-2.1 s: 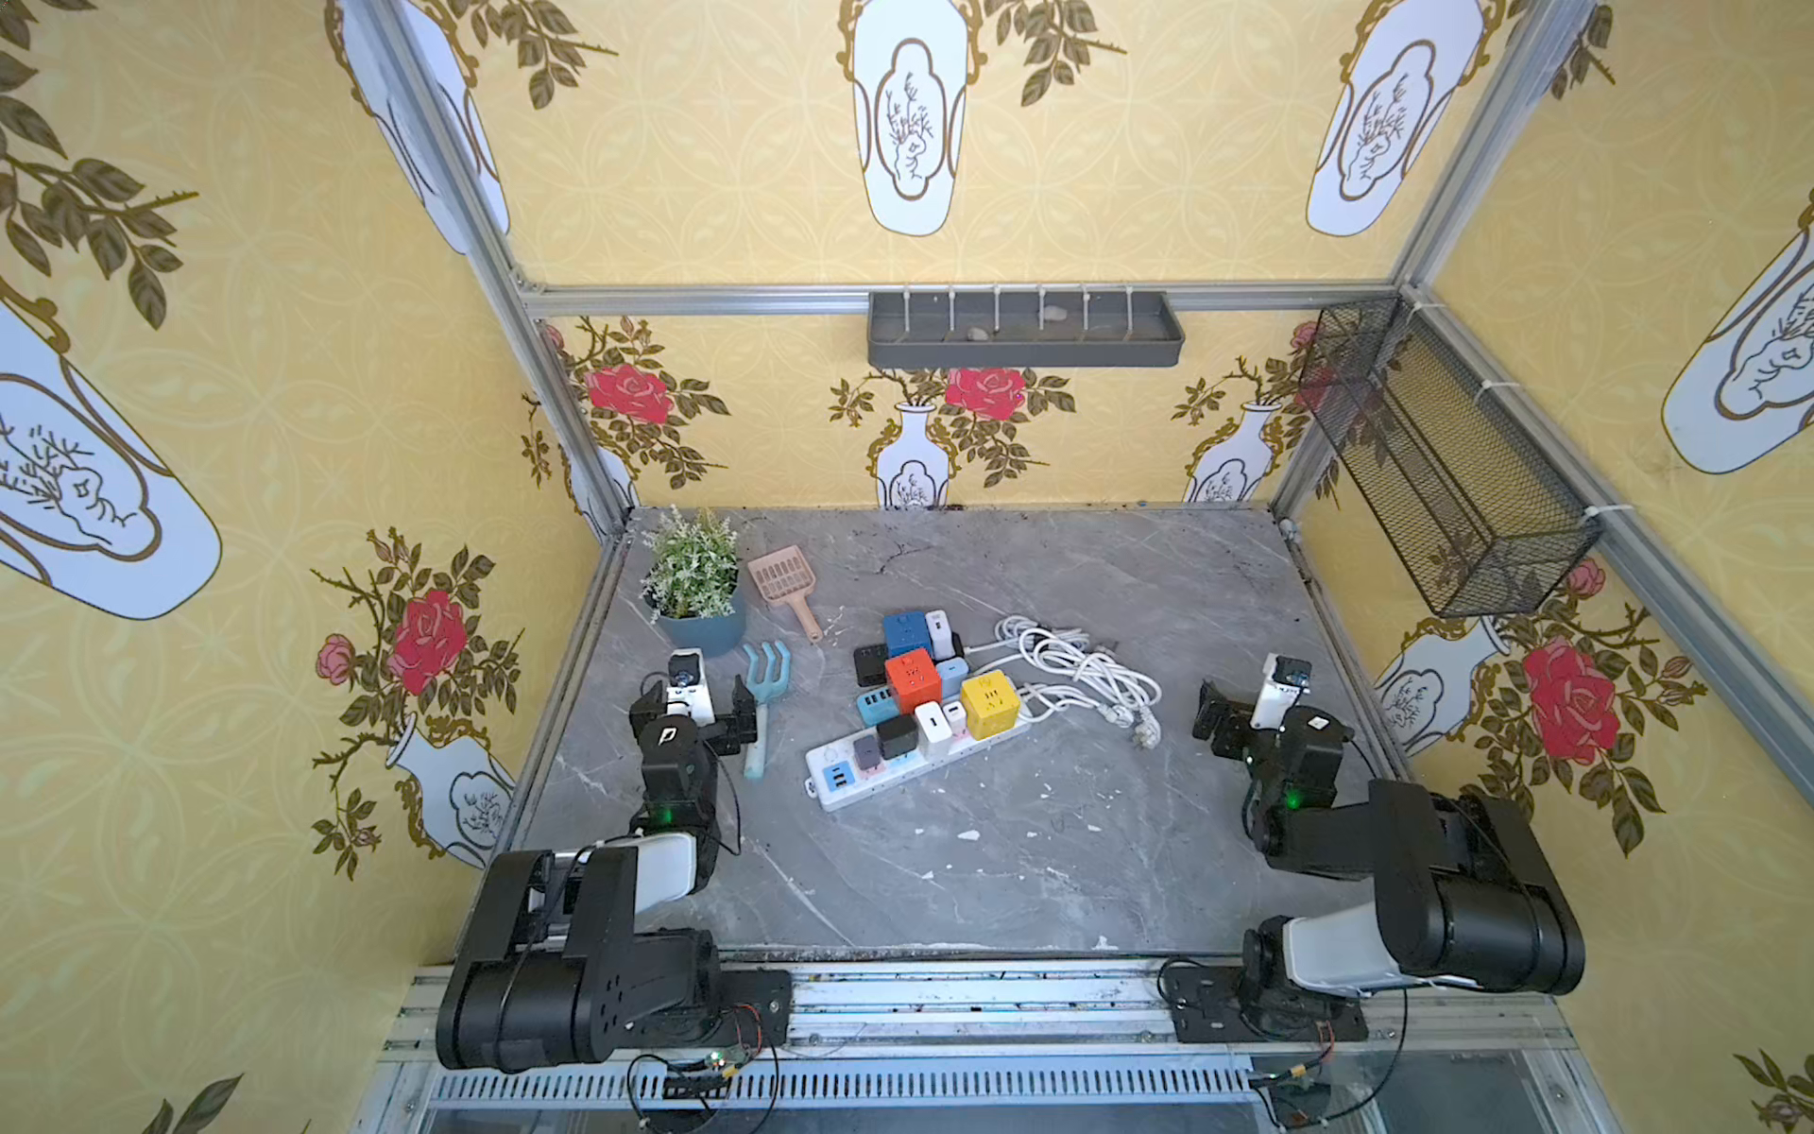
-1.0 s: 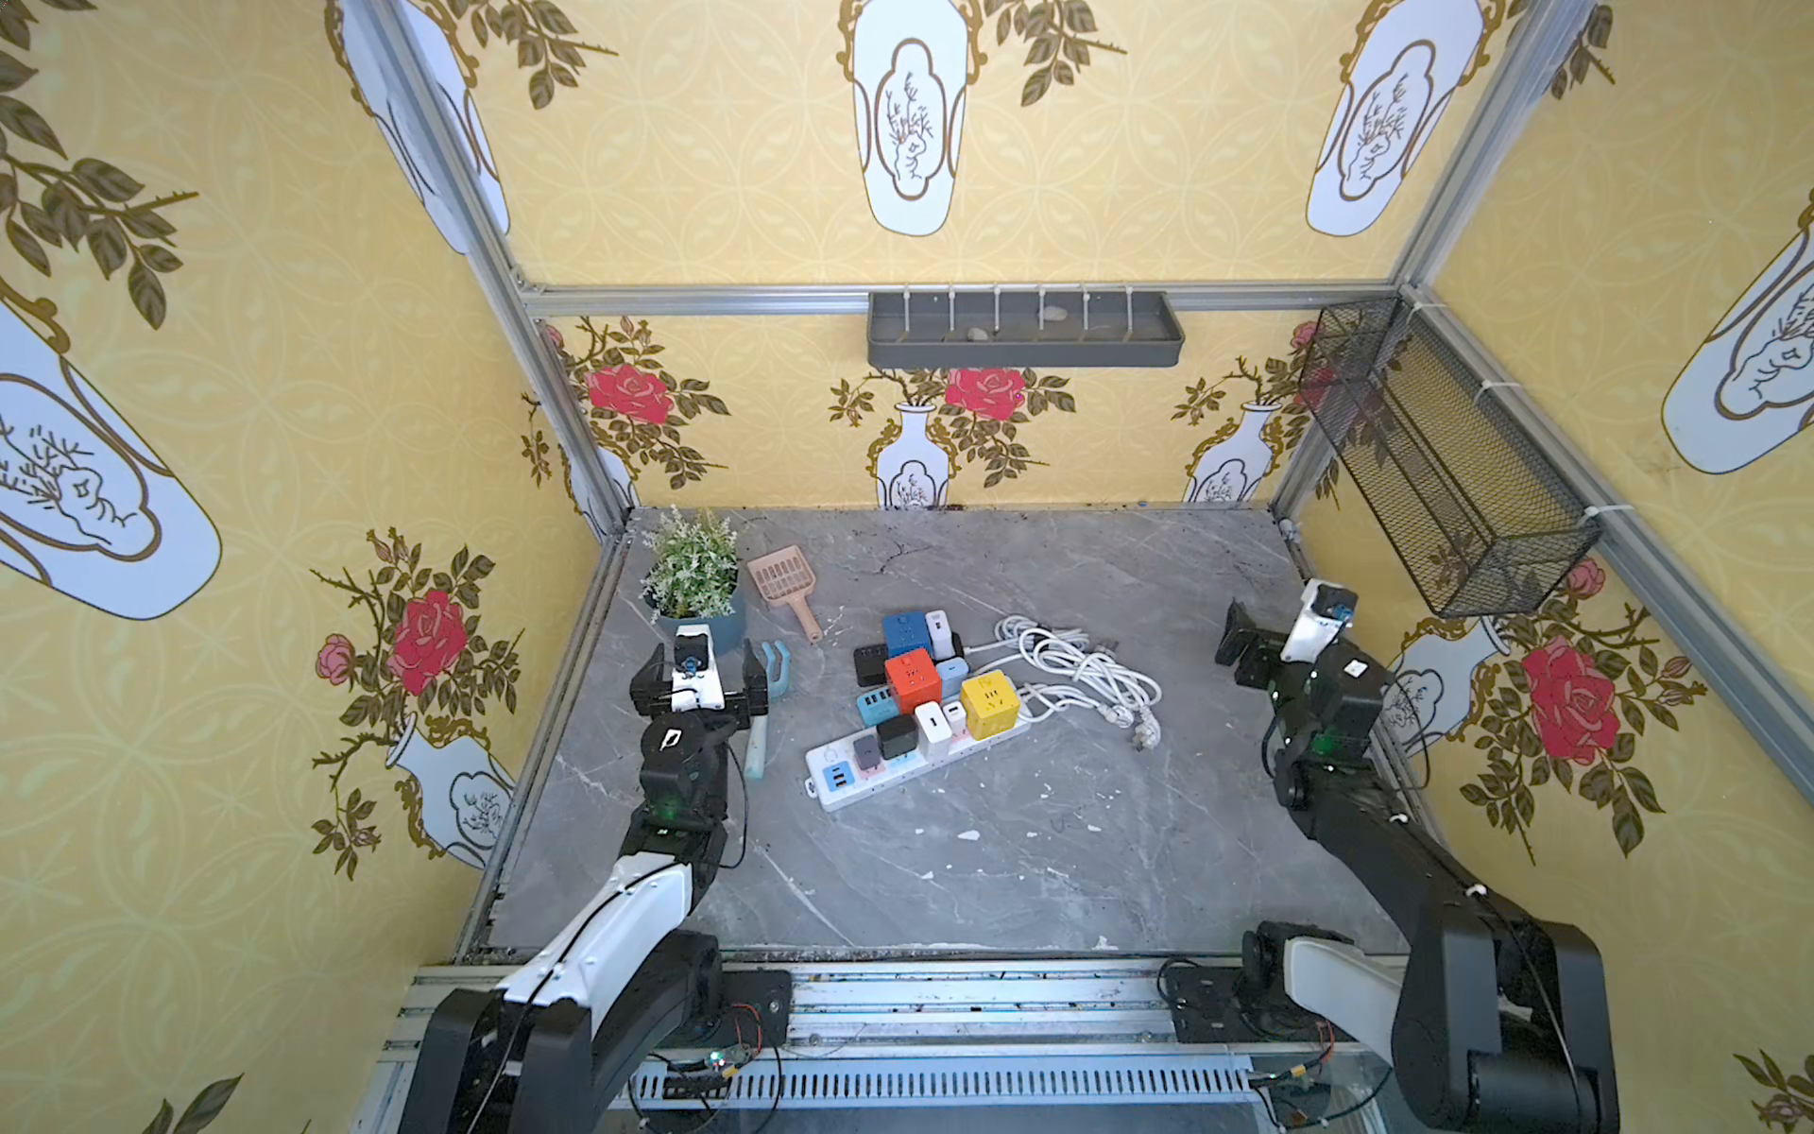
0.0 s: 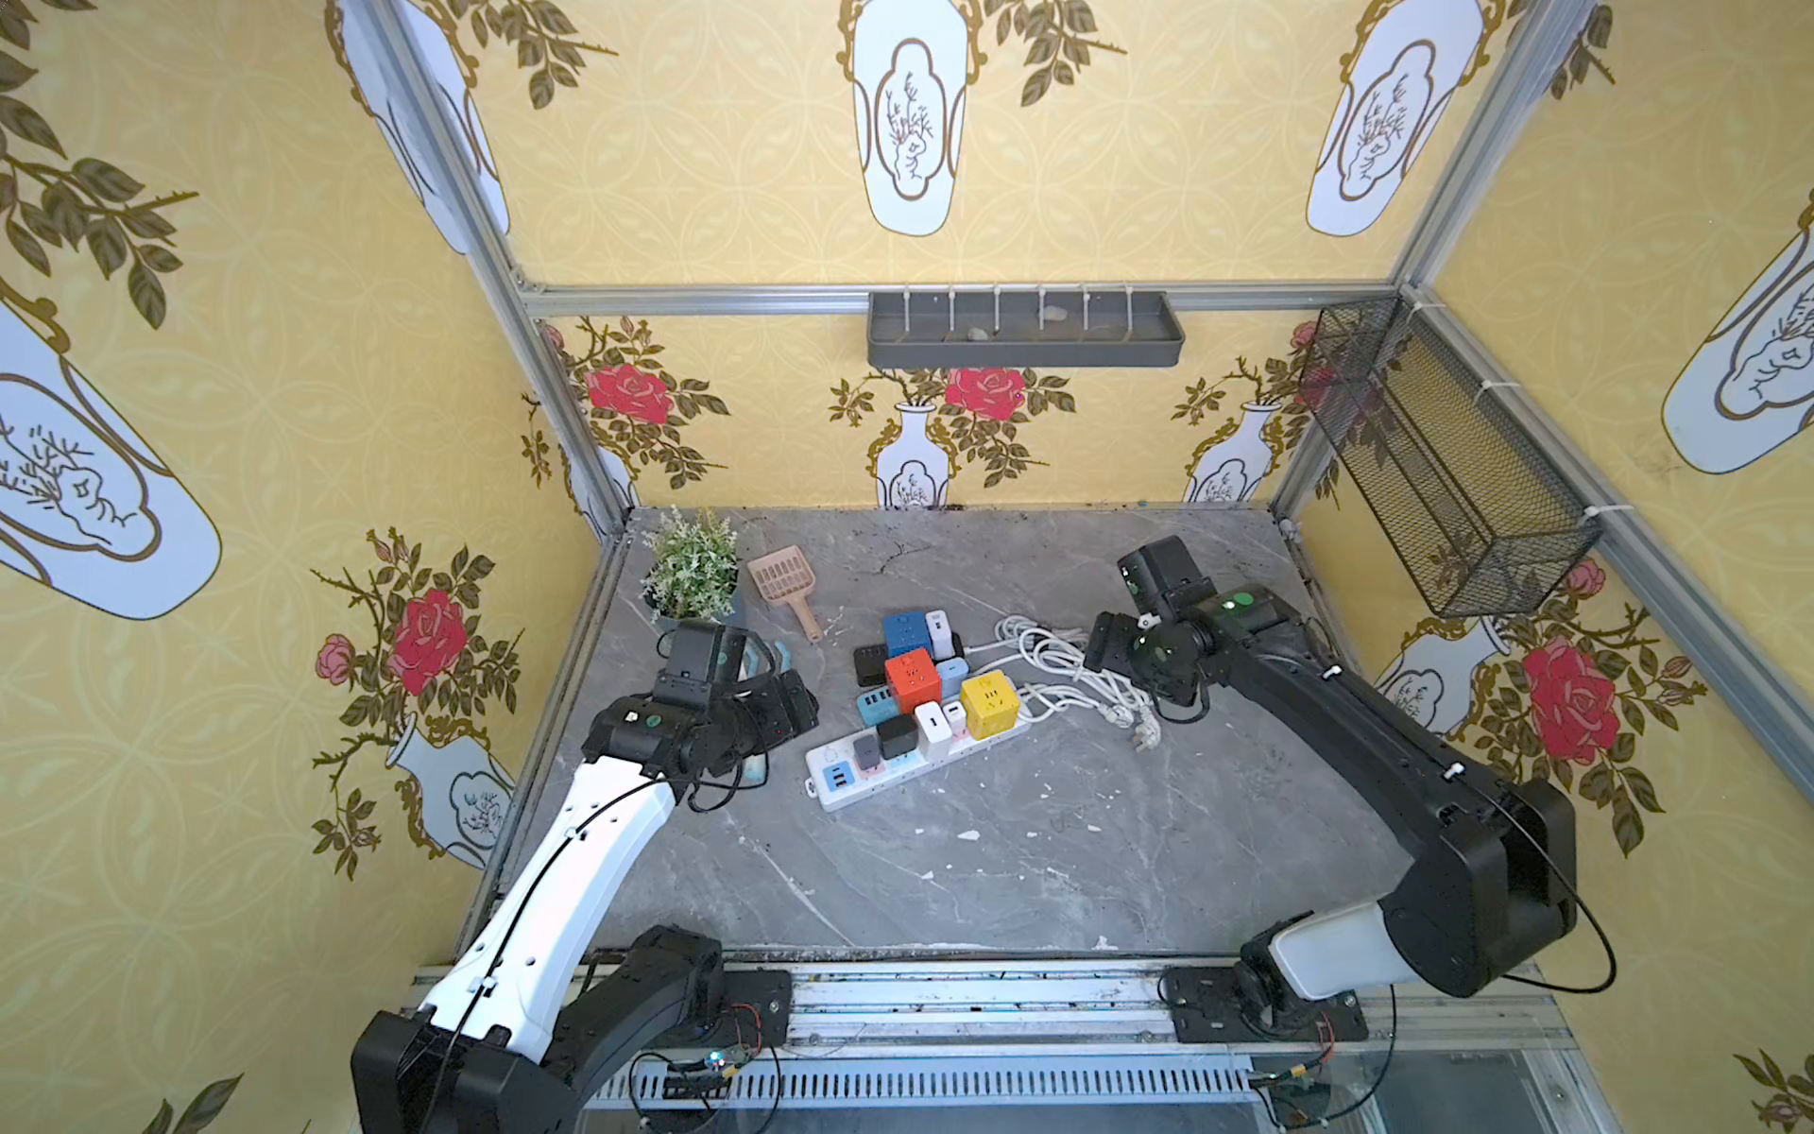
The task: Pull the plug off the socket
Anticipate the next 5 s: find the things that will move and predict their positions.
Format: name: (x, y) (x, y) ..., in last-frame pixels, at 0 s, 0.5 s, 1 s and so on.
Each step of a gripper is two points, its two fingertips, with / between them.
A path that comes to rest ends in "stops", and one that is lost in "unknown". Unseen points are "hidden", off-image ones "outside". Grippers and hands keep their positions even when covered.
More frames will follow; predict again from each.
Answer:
yellow cube adapter: (989, 703) (989, 703) (989, 703) (989, 703) (989, 703) (990, 705) (996, 715) (1000, 722) (1001, 730) (1001, 739) (1001, 746)
robot's left gripper: (756, 732)/(816, 700) (777, 767)/(834, 729) (832, 788)/(841, 713) (848, 806)/(848, 735) (857, 795)/(856, 725) (859, 797)/(858, 734) (867, 792)/(864, 740) (868, 803)/(867, 741) (862, 807)/(859, 755) stops
robot's right gripper: (1091, 656)/(1151, 679) (1069, 685)/(1122, 710) (1067, 681)/(1123, 707) (1067, 677)/(1128, 701) (1055, 681)/(1118, 703) (1046, 690)/(1110, 709) (1014, 708)/(1081, 715) (990, 718)/(1060, 720) (992, 720)/(1064, 720) (978, 747)/(1046, 743) (976, 761)/(1037, 758)

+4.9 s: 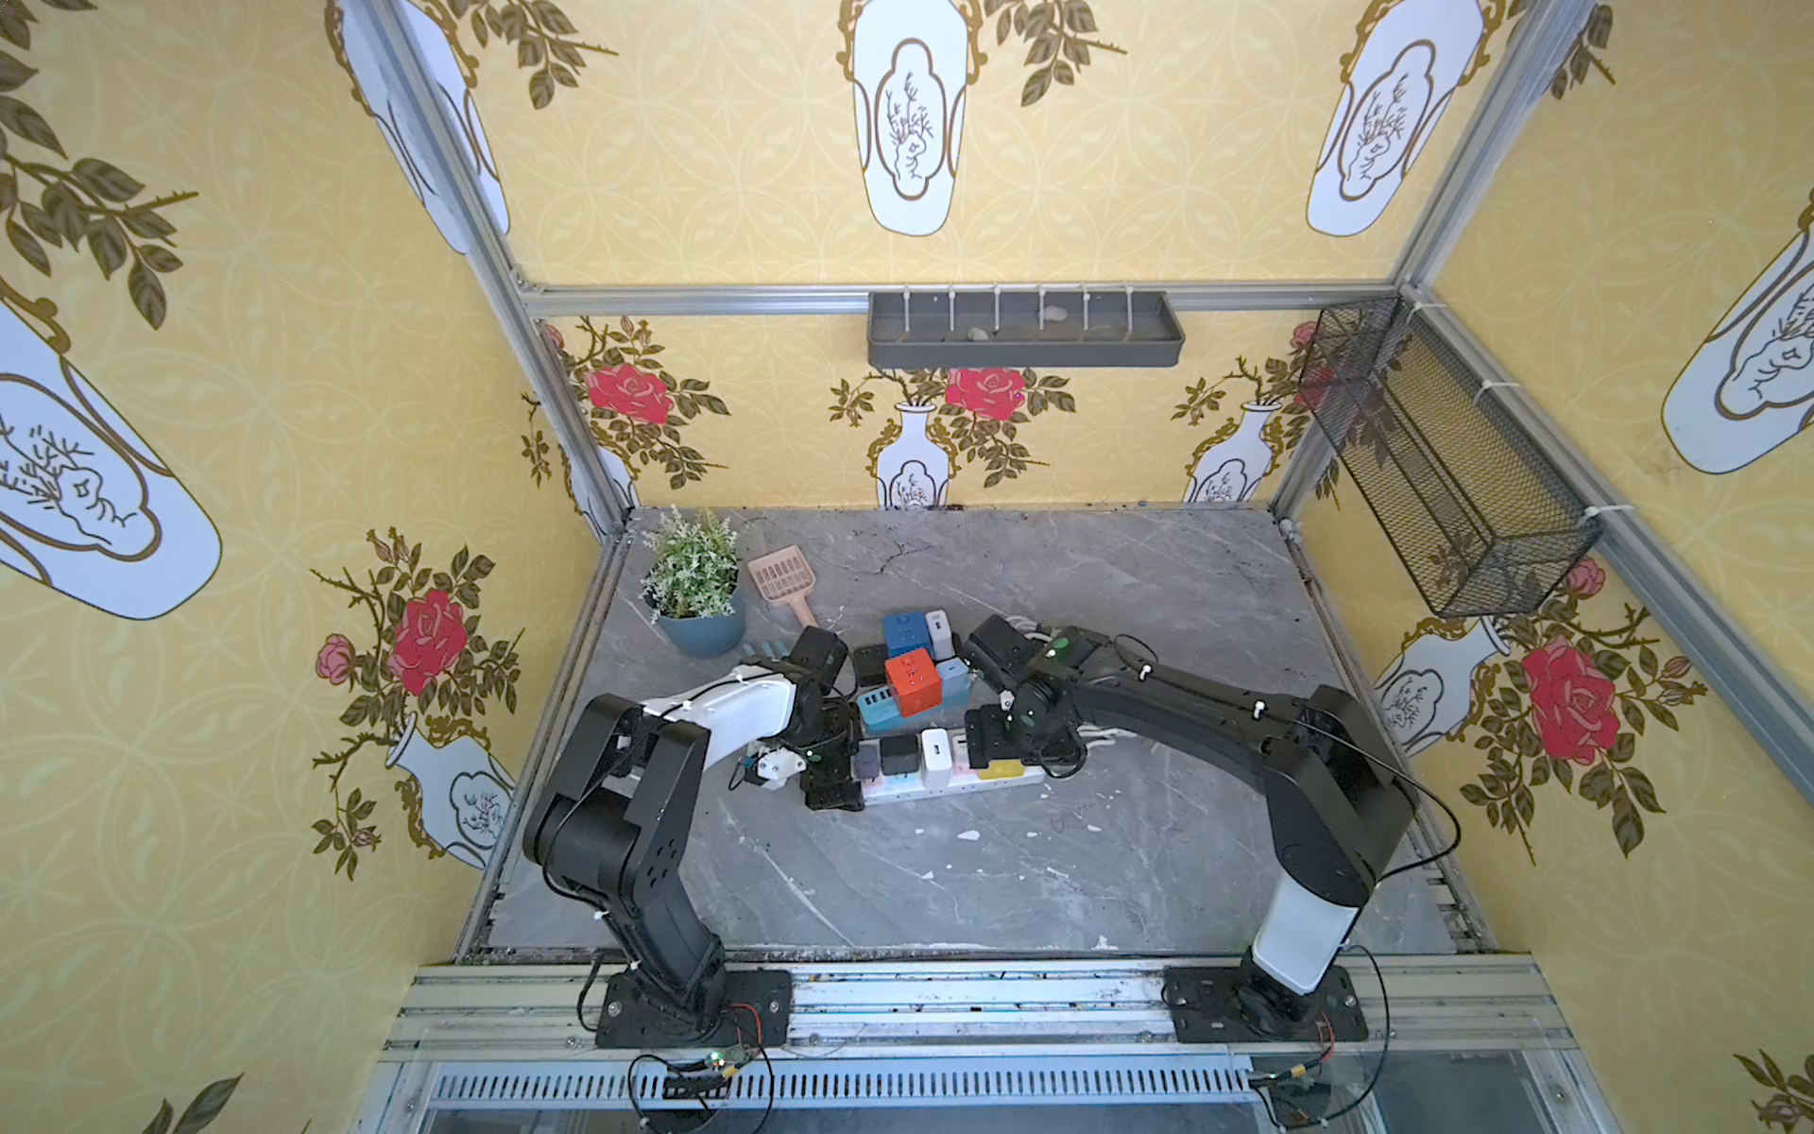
yellow cube adapter: (1001, 746) (1003, 746) (1008, 735) (1054, 748) (1125, 782) (1154, 799) (1166, 809) (1170, 811) (1200, 813) stops
robot's right gripper: (977, 760)/(1041, 757) (981, 763)/(1025, 760) (989, 758)/(1034, 754) (1011, 732)/(1057, 734) (1101, 770)/(1147, 792) (1126, 797)/(1162, 837) (1141, 792)/(1169, 837) (1148, 792)/(1169, 840) (1162, 793)/(1186, 853) (1166, 778)/(1198, 853) (1157, 759)/(1204, 827)

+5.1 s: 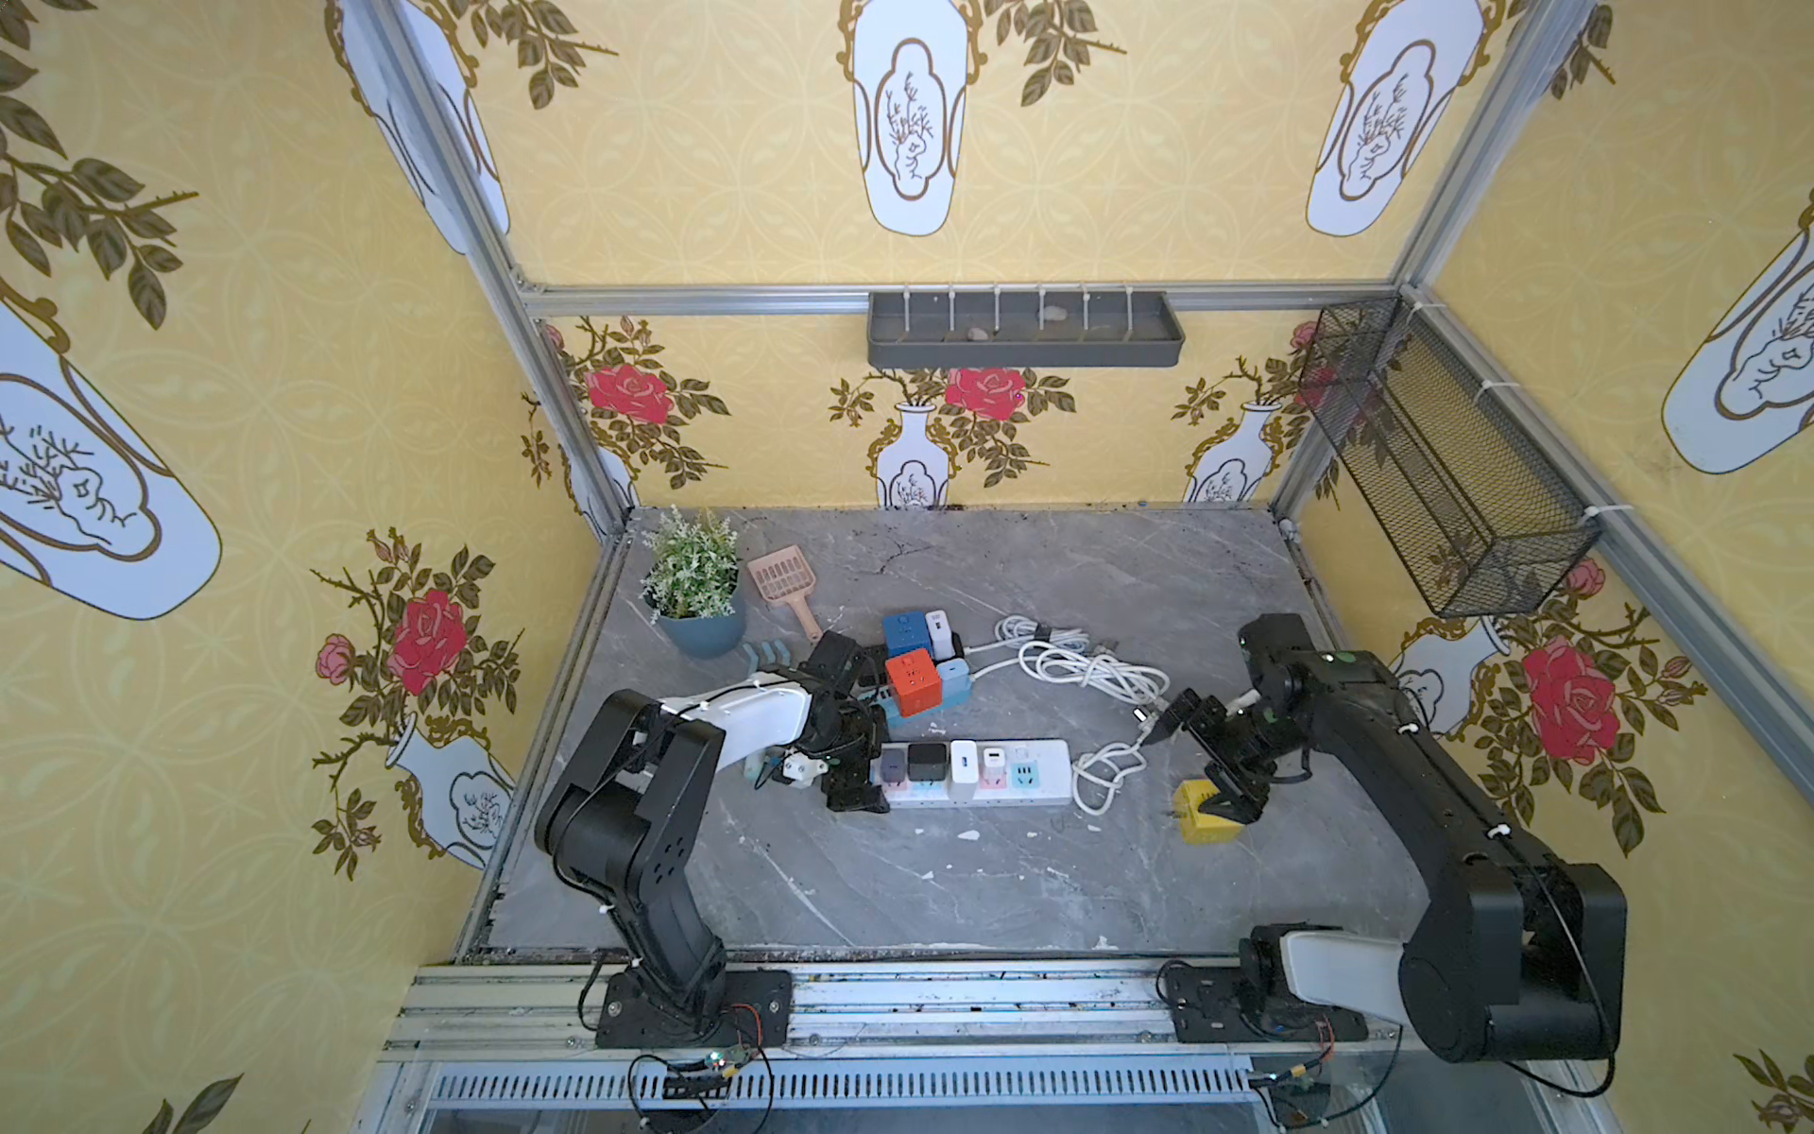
robot's right gripper: (1145, 745)/(1200, 807) (1082, 697)/(1152, 719) (1024, 728)/(1077, 713) (1003, 765)/(1036, 727) (1003, 788)/(1021, 741) (993, 787)/(1004, 744) (984, 779)/(992, 744) stops

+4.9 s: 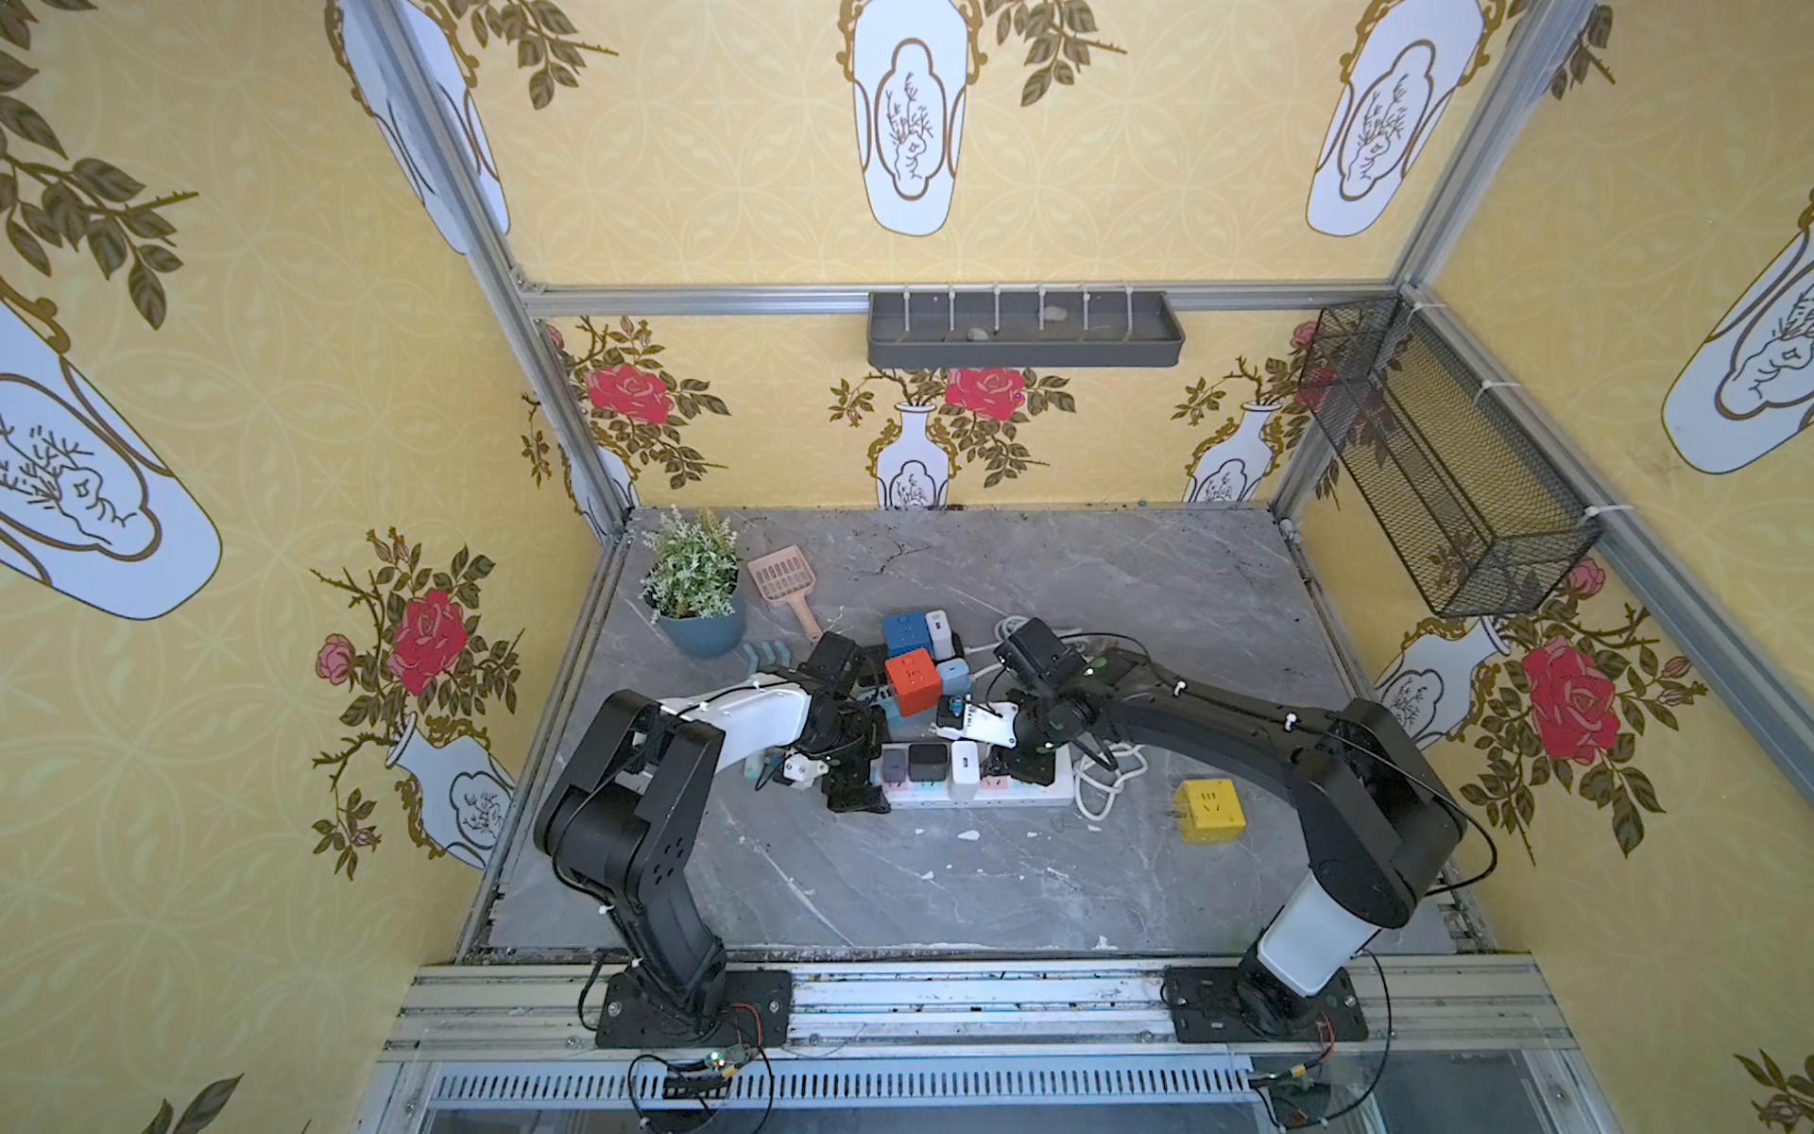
small white charger: hidden hidden hidden hidden (1148, 845) (1173, 865) stops
robot's right gripper: (990, 772)/(991, 753) (996, 746)/(1002, 728) (1018, 736)/(1032, 725) (1075, 774)/(1096, 778) (1135, 839)/(1155, 854) (1162, 862)/(1177, 883) (1163, 869)/(1176, 891) (1170, 867)/(1189, 896) (1175, 836)/(1196, 868) (1178, 792)/(1209, 825) (1147, 763)/(1183, 793)

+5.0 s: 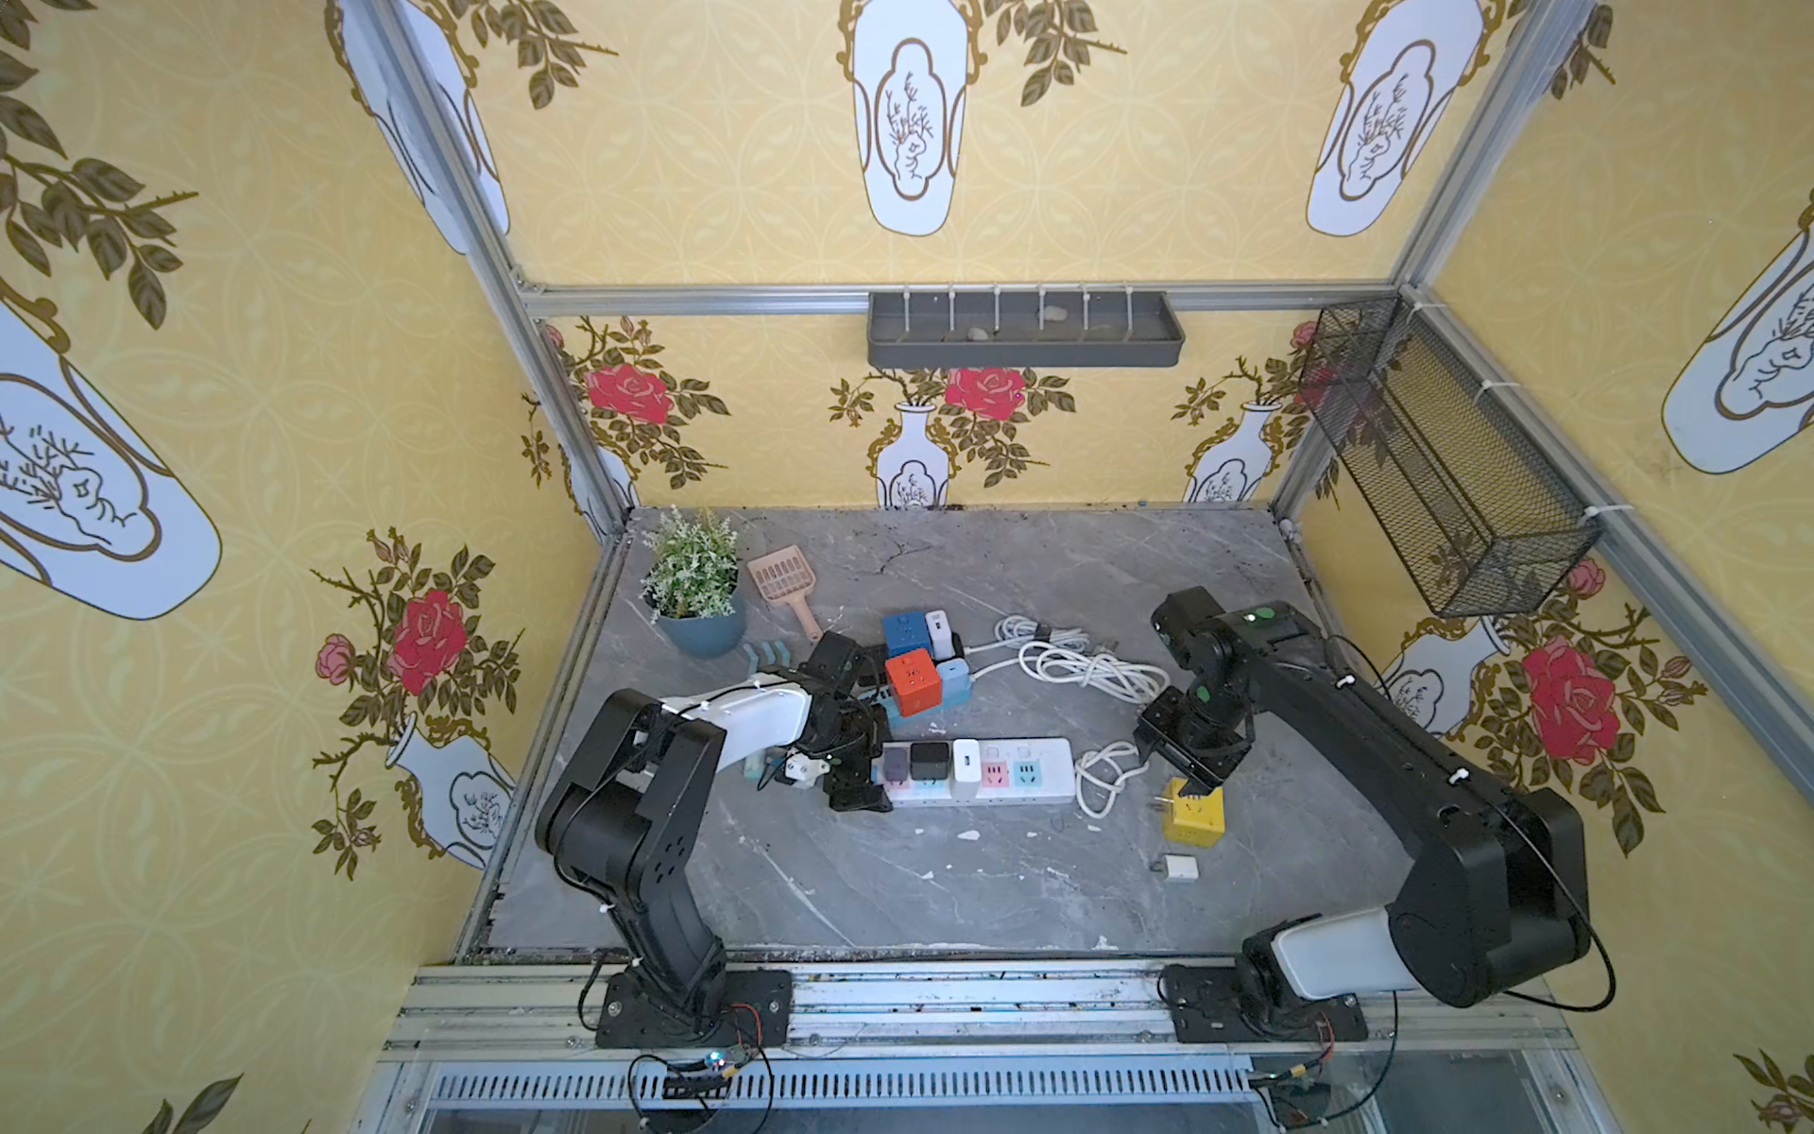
large white charger: (964, 760) (964, 760) (964, 760) (964, 760) hidden hidden hidden hidden (1069, 837) (1081, 849) (1097, 853)
robot's right gripper: (1145, 762)/(1182, 792) (1058, 730)/(1107, 750) (952, 749)/(1007, 743) (941, 778)/(989, 768) (945, 783)/(981, 775) (955, 781)/(979, 776) (959, 756)/(985, 753) (1015, 798)/(1041, 798) (1057, 847)/(1081, 851) (1071, 865)/(1093, 872) (1077, 856)/(1110, 873)

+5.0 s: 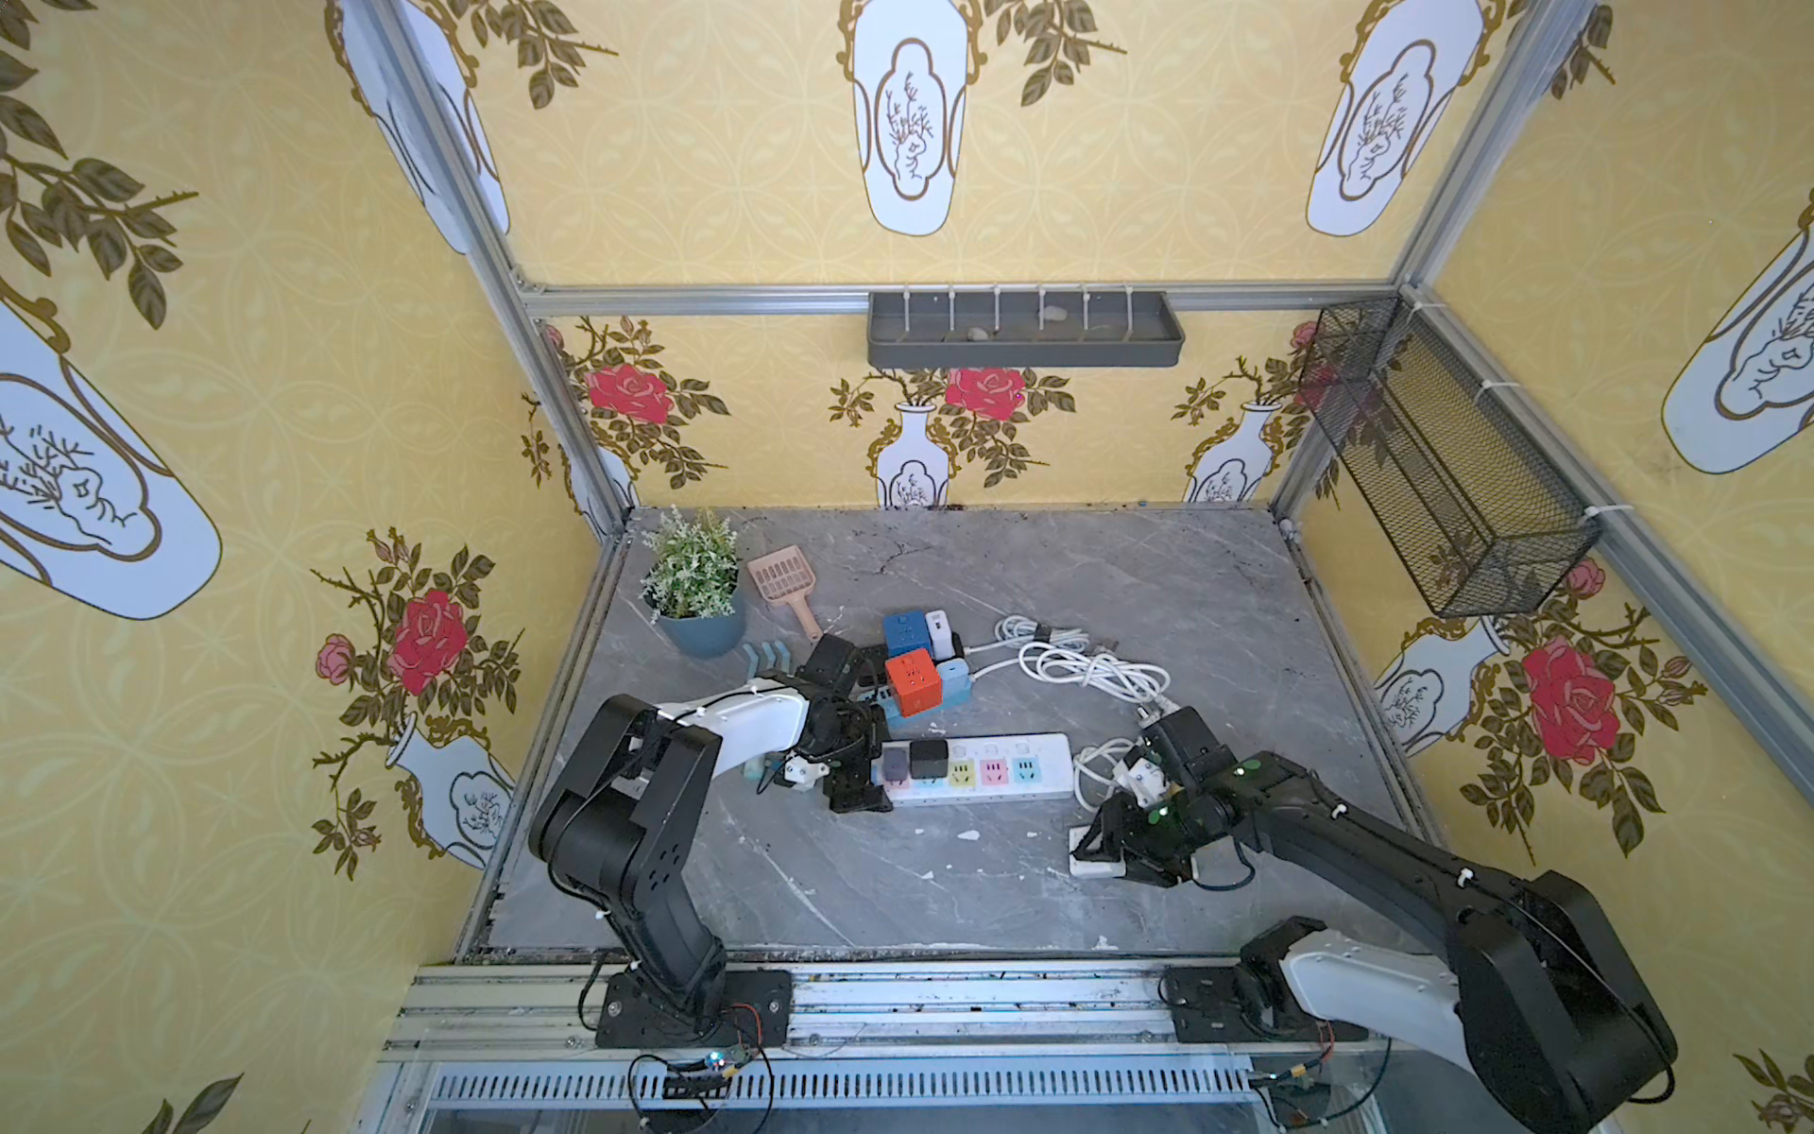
black charger: (927, 760) (927, 760) (927, 760) (927, 760) (927, 760) (927, 760) (927, 760) (928, 760) (930, 760) (930, 743) (975, 777)
robot's right gripper: (1077, 856)/(1109, 872) (1079, 843)/(1128, 869) (1083, 809)/(1135, 835) (1021, 781)/(1072, 776) (980, 784)/(1008, 745) (951, 779)/(963, 734) (934, 778)/(939, 737) (928, 781)/(930, 756) (931, 777)/(931, 756) (929, 758)/(932, 737) (971, 795)/(982, 780)

